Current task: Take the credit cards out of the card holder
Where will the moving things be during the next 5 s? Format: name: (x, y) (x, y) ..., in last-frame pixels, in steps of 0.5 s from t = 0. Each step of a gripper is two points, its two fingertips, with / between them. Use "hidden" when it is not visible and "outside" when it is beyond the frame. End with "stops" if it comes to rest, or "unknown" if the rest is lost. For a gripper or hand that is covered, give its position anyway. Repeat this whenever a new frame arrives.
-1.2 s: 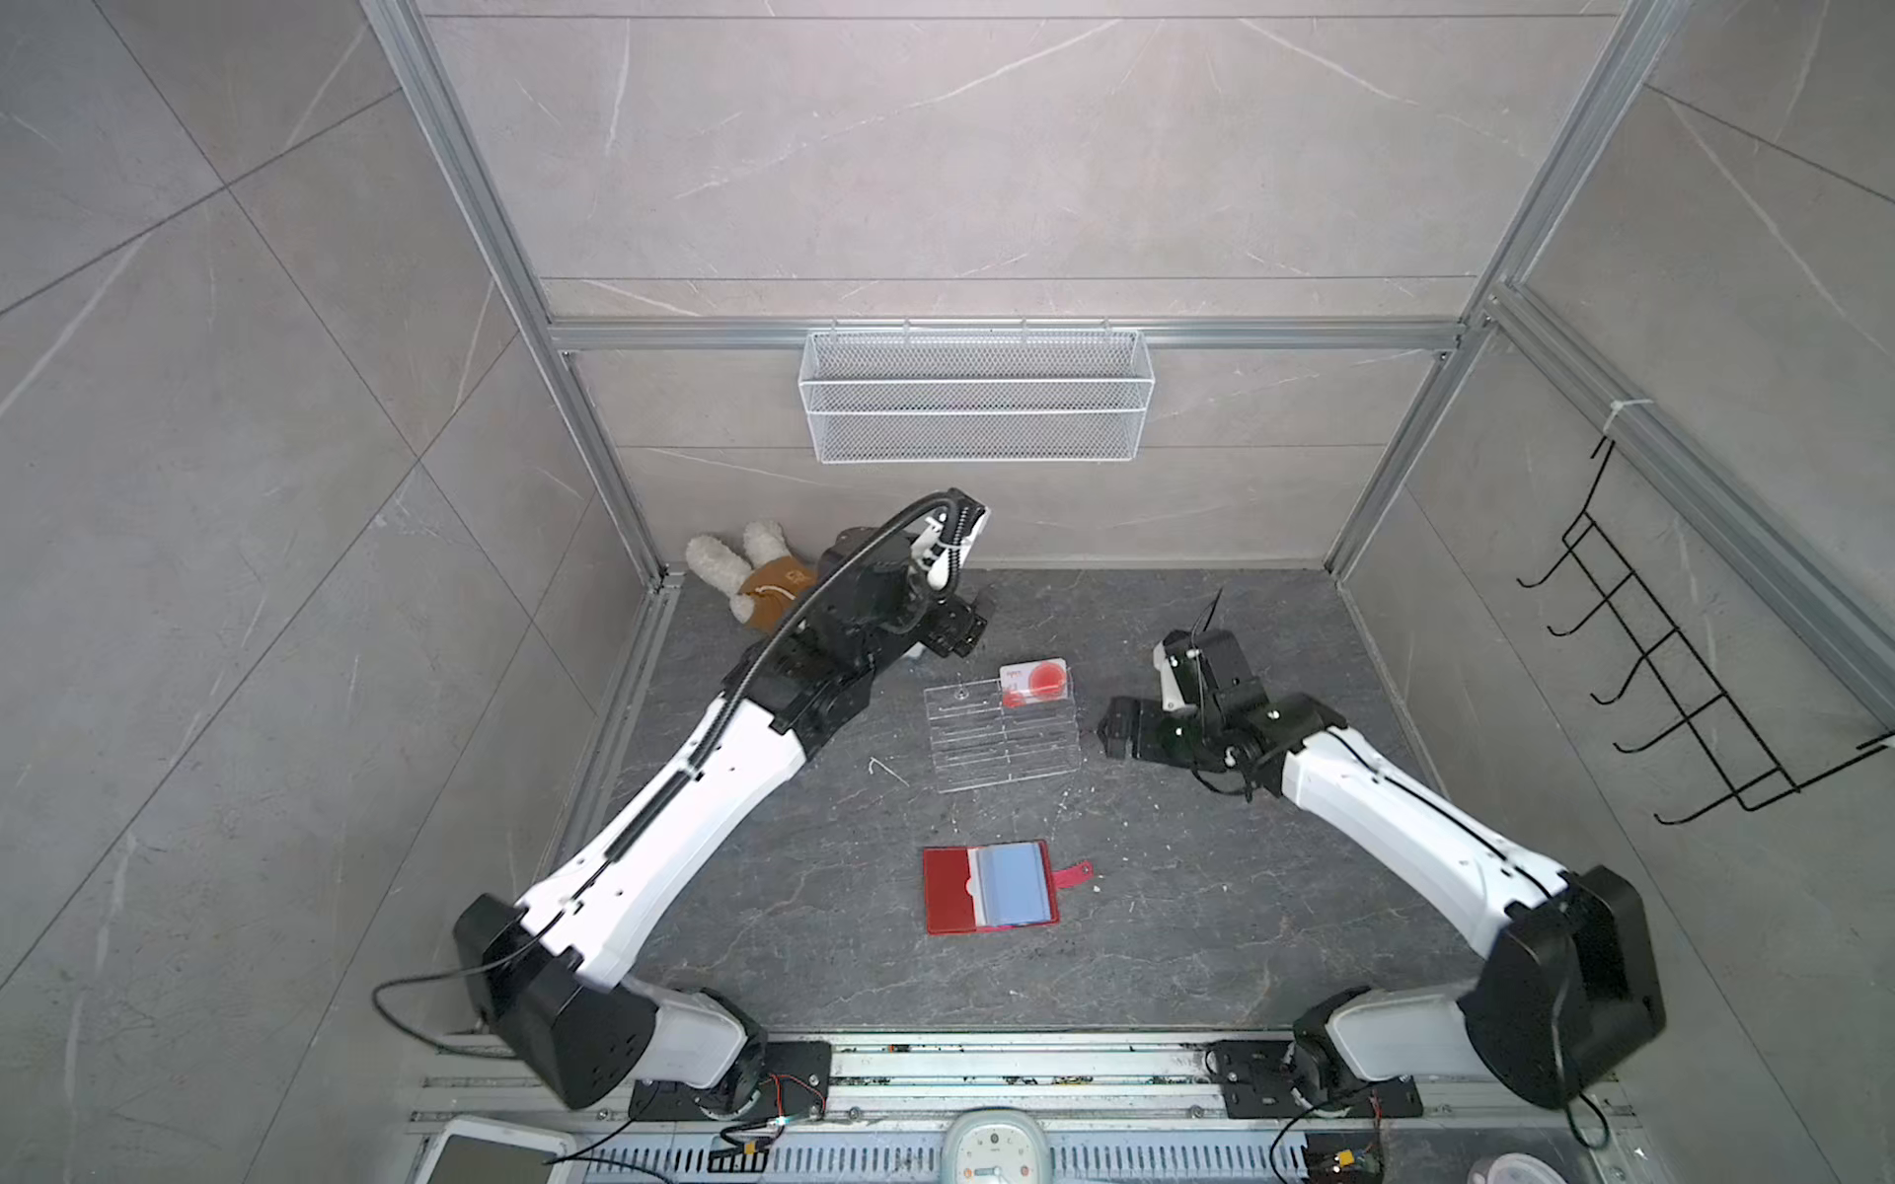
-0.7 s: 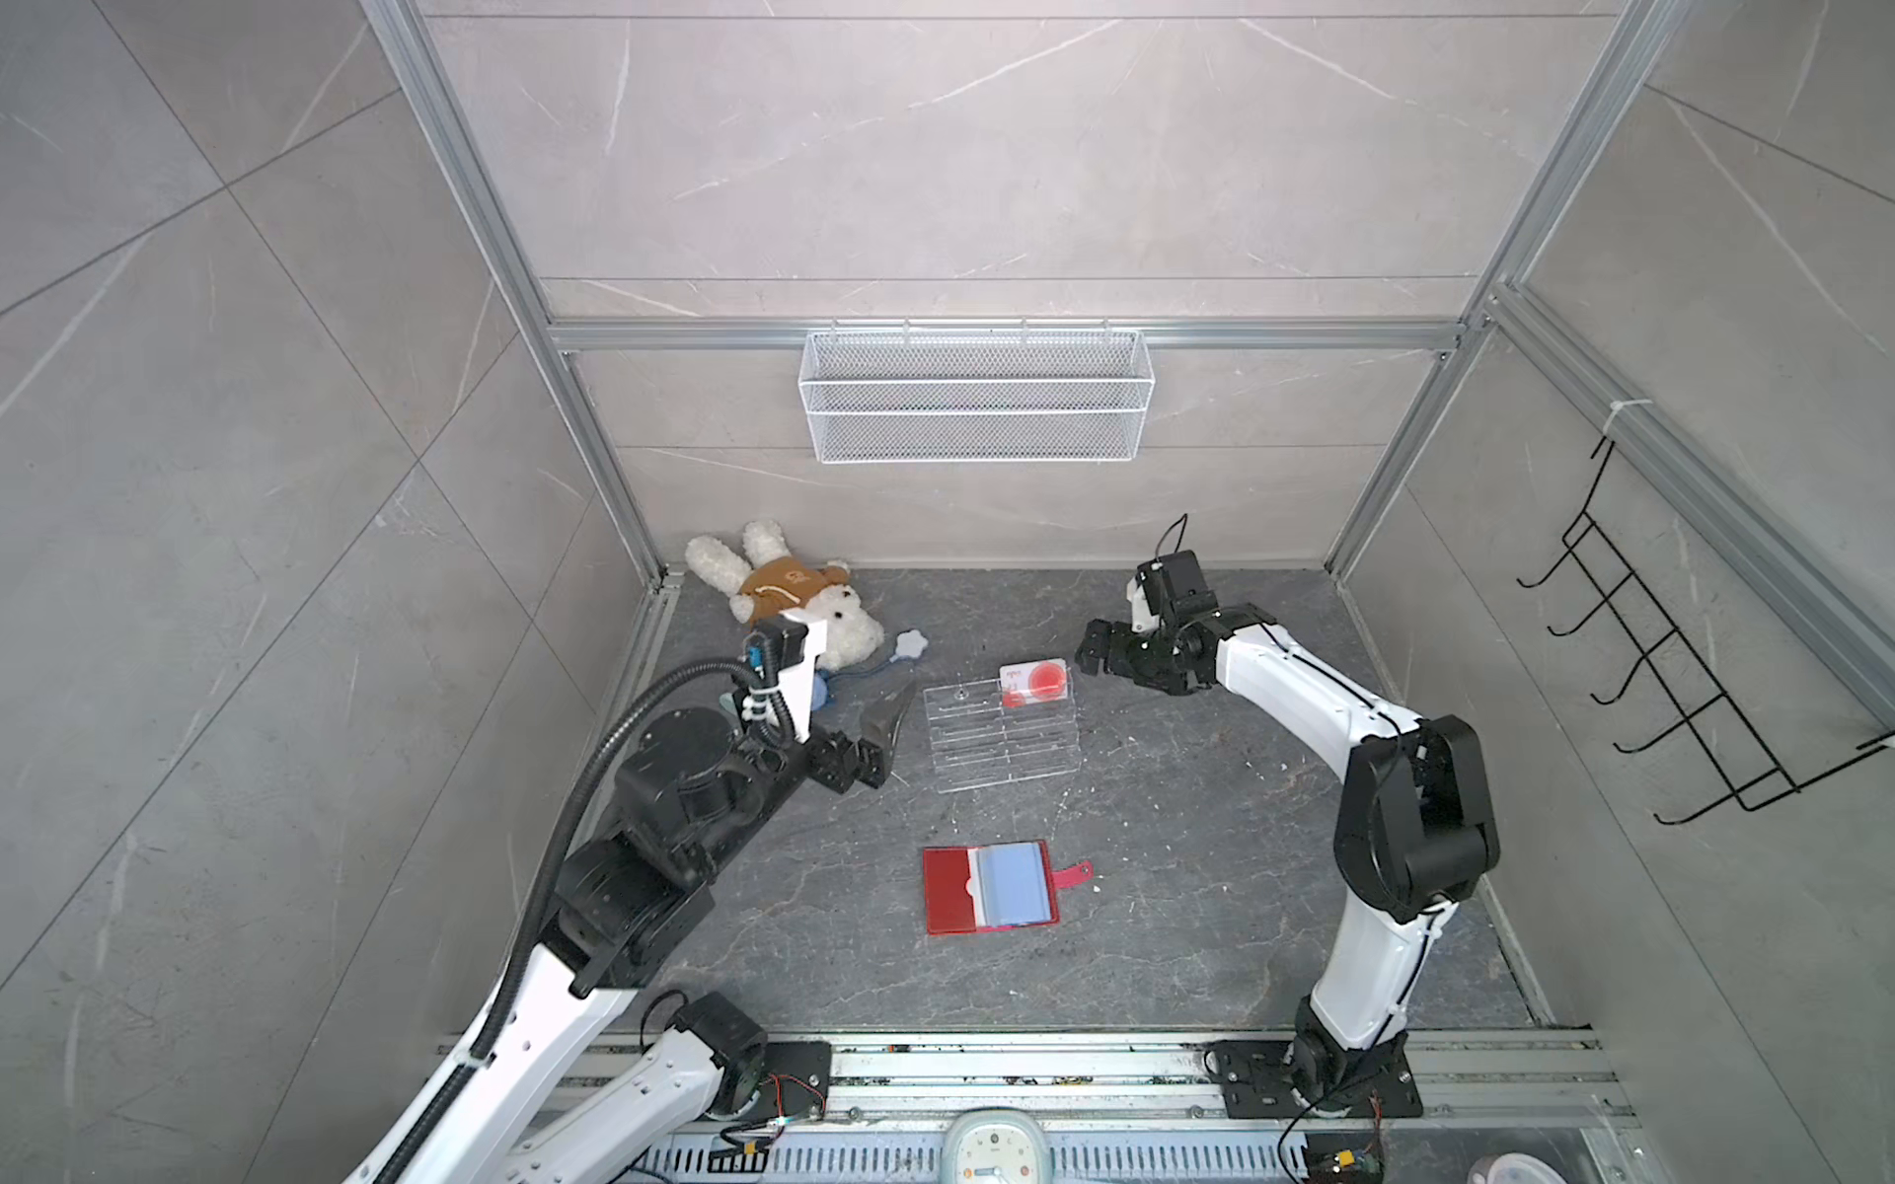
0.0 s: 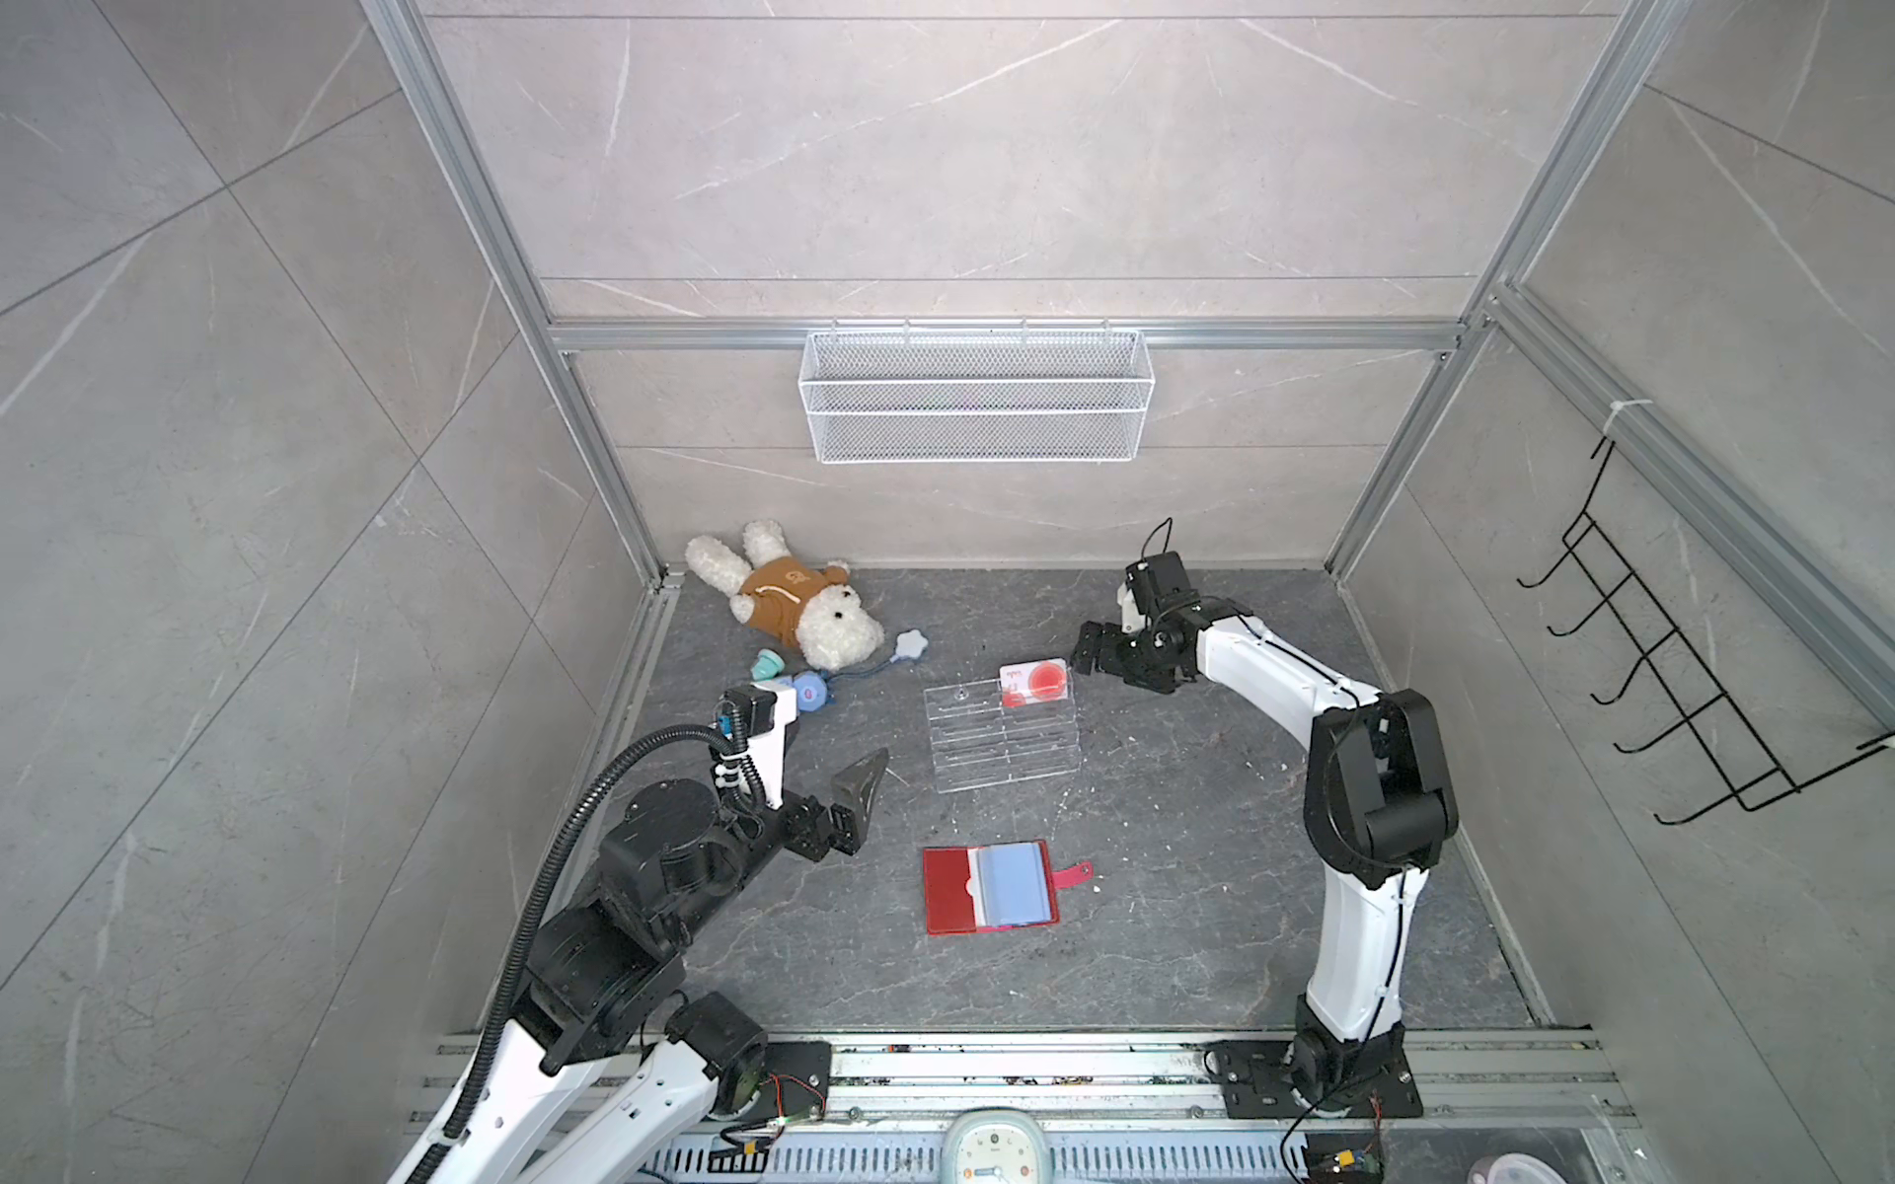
robot's left gripper: (803, 723)/(886, 752) (809, 725)/(892, 753) (816, 731)/(897, 760) (815, 745)/(896, 768) (792, 761)/(875, 765) (750, 755)/(832, 740) (715, 749)/(796, 728) (706, 754)/(787, 740) (712, 754)/(788, 745) stops
robot's right gripper: (1072, 660)/(1130, 674) (1067, 654)/(1123, 668) (1059, 661)/(1115, 674) (1088, 633)/(1149, 650) (1161, 632)/(1225, 651) (1180, 660)/(1248, 673) (1200, 684)/(1271, 694) (1212, 721)/(1287, 727) (1213, 741)/(1288, 749) stops

